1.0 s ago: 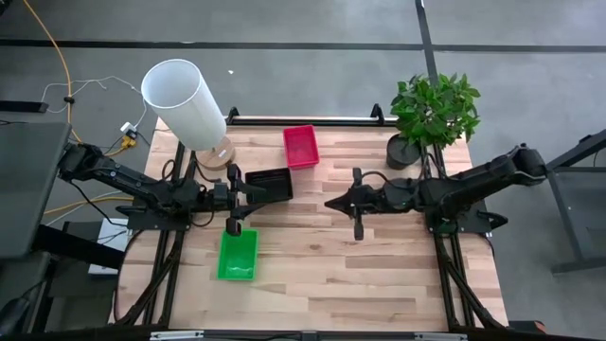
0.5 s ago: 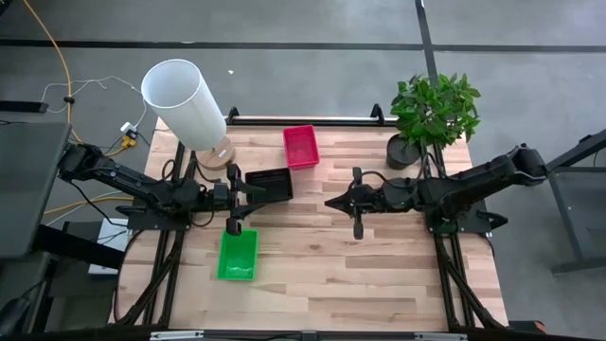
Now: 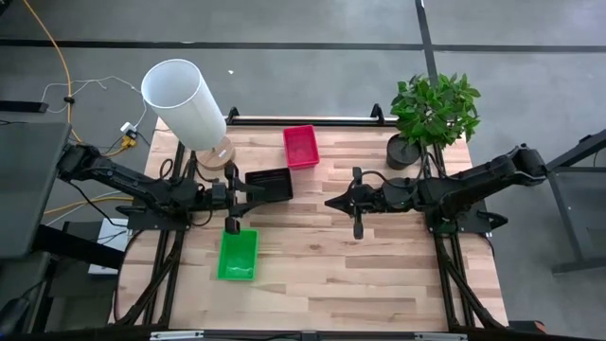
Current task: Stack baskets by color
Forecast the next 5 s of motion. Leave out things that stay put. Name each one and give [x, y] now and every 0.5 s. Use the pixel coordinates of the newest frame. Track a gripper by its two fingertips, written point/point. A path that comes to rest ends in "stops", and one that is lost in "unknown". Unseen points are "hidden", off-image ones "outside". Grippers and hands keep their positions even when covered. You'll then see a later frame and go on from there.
robot's left gripper: [264, 190]/[265, 201] [243, 185]/[243, 185] [242, 181]/[242, 181] [242, 193]/[242, 193] stops
robot's right gripper: [325, 204]/[325, 204] [325, 203]/[325, 203] [325, 203]/[325, 203] [325, 204]/[325, 204] [346, 197]/[346, 197] [375, 189]/[375, 189] stops

